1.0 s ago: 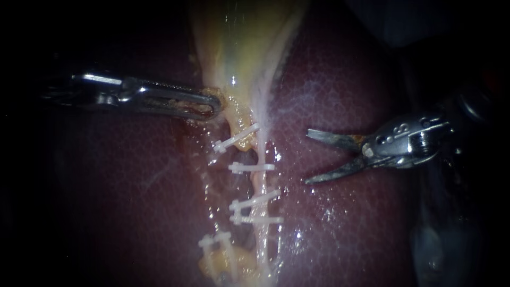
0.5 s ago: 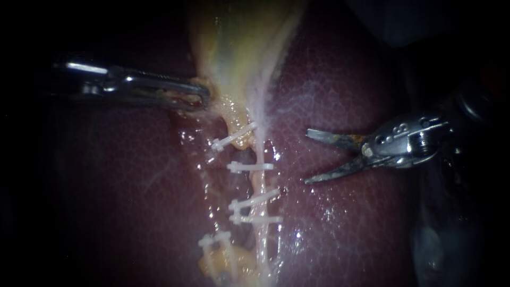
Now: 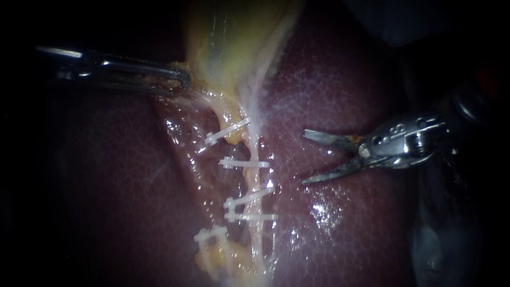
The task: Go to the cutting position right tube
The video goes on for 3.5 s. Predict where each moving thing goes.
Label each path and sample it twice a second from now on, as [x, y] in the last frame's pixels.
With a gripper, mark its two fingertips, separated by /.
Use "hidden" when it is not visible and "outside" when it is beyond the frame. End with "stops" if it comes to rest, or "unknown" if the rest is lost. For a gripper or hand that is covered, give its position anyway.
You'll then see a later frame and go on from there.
right gripper: [303, 132]/[301, 182] [288, 151]/[280, 194] [267, 171]/[256, 207] [257, 179]/[238, 207] [238, 177]/[226, 200] [209, 174]/[214, 195] [203, 171]/[216, 195] [197, 168]/[218, 196]

